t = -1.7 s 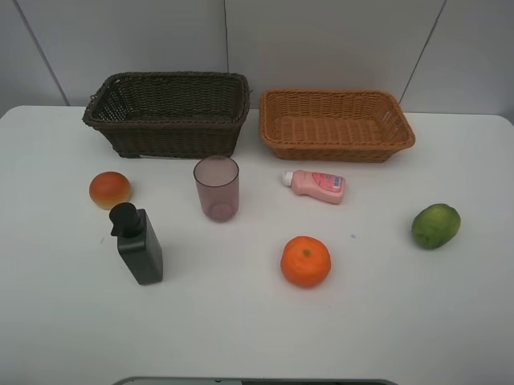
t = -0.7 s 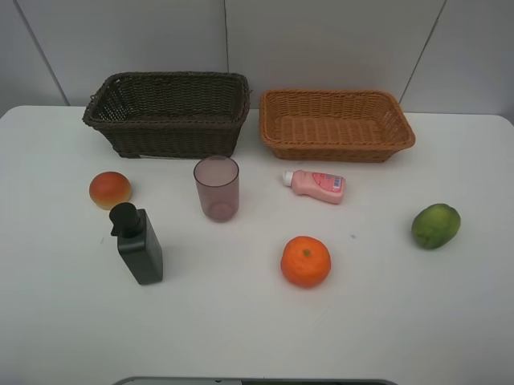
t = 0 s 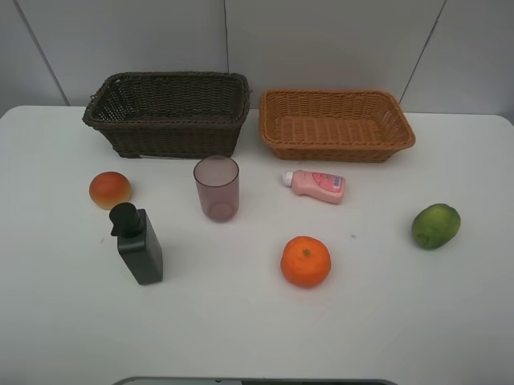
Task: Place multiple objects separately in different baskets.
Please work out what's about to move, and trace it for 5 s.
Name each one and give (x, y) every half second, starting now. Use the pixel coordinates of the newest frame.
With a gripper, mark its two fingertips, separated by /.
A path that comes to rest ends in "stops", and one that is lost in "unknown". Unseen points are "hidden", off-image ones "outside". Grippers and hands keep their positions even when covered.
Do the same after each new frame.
black robot gripper: outside outside outside outside (375, 201)/(440, 195) (337, 222)/(403, 217) (298, 244)/(365, 240) (278, 255)/(345, 252) (274, 263)/(340, 261) (274, 271)/(336, 269) (279, 272)/(329, 270)

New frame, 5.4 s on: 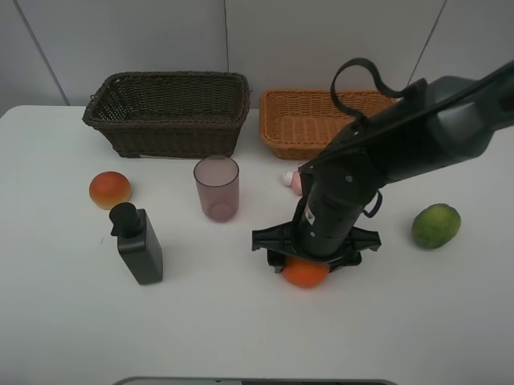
orange: (305, 261) (314, 240) (335, 164) (353, 114) (349, 114) (345, 121) stops
black robot gripper: (279, 272)/(329, 270) (285, 253)/(338, 248) (307, 179)/(360, 168) (328, 124)/(376, 122) (328, 123)/(368, 120) (325, 127)/(364, 126) (323, 119)/(368, 119) (339, 93)/(391, 93) (372, 131)/(431, 133) (402, 181)/(464, 187) (409, 206)/(472, 221)

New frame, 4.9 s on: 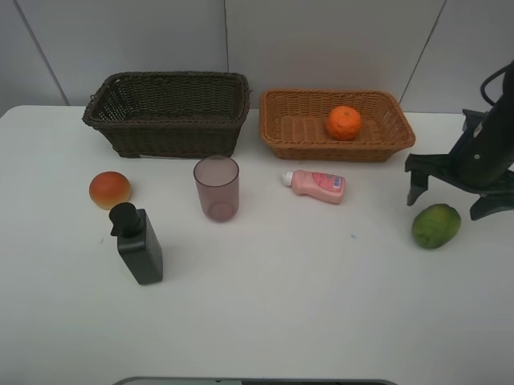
green mango: (436, 226) (436, 226) (436, 226) (436, 227) (440, 221) (447, 208) (408, 158) (360, 123) (339, 120) (319, 118) (304, 120)
black robot gripper: (410, 205)/(473, 219) (406, 216)/(468, 233) (403, 226)/(459, 242) (407, 232)/(453, 245) (411, 227)/(456, 239) (416, 216)/(463, 226) (378, 171)/(424, 171) (334, 137)/(377, 133) (316, 133)/(355, 129) (297, 128)/(333, 124) (285, 126)/(321, 123)

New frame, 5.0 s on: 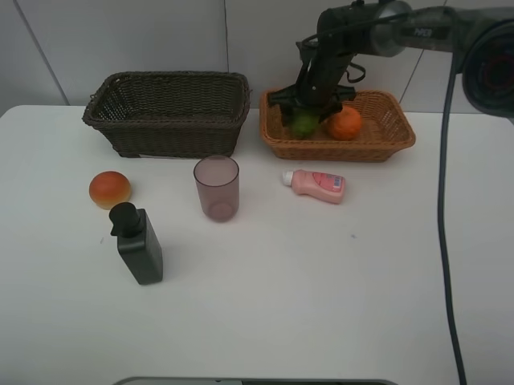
black robot gripper: (285, 126)/(321, 123) (282, 113)/(325, 110) (292, 111)/(334, 95) (299, 149)/(320, 140) (323, 206)/(334, 181) (325, 213)/(333, 183) (328, 219)/(333, 184) (330, 219)/(333, 184) (330, 222)/(334, 184) (330, 219)/(335, 182) (328, 218)/(333, 183)

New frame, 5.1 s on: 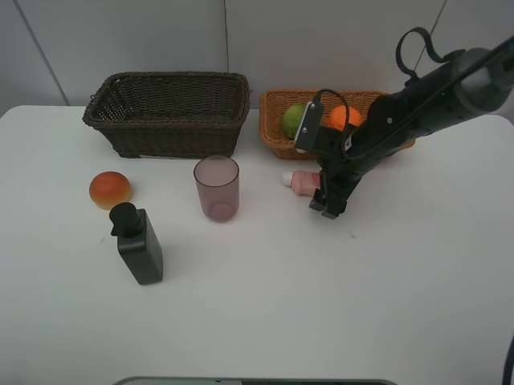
pink bottle with white cap: (315, 186) (315, 187) (315, 187) (319, 183) (318, 174) (273, 121) (225, 62) (204, 56) (196, 72) (193, 97) (188, 118)
black robot gripper: (328, 217)/(333, 183) (329, 220)/(333, 192) (329, 220)/(333, 192) (337, 215)/(340, 188) (339, 206)/(342, 180) (280, 149)/(295, 127) (214, 80)/(236, 70) (187, 77)/(210, 69) (178, 97)/(200, 86) (178, 107)/(193, 89) (183, 105)/(191, 80)

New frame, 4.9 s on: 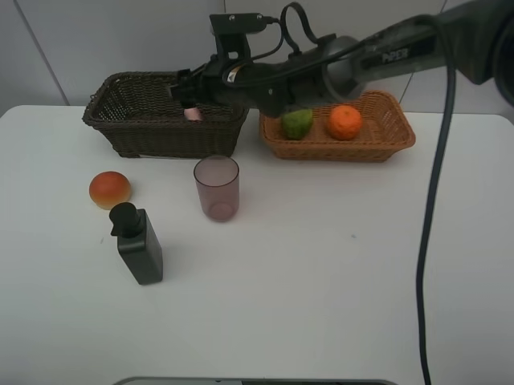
pink bottle with white cap: (190, 116) (184, 124) stops
black robot gripper: (180, 105)/(186, 77) (195, 104)/(206, 88) outside outside outside outside outside outside outside outside outside

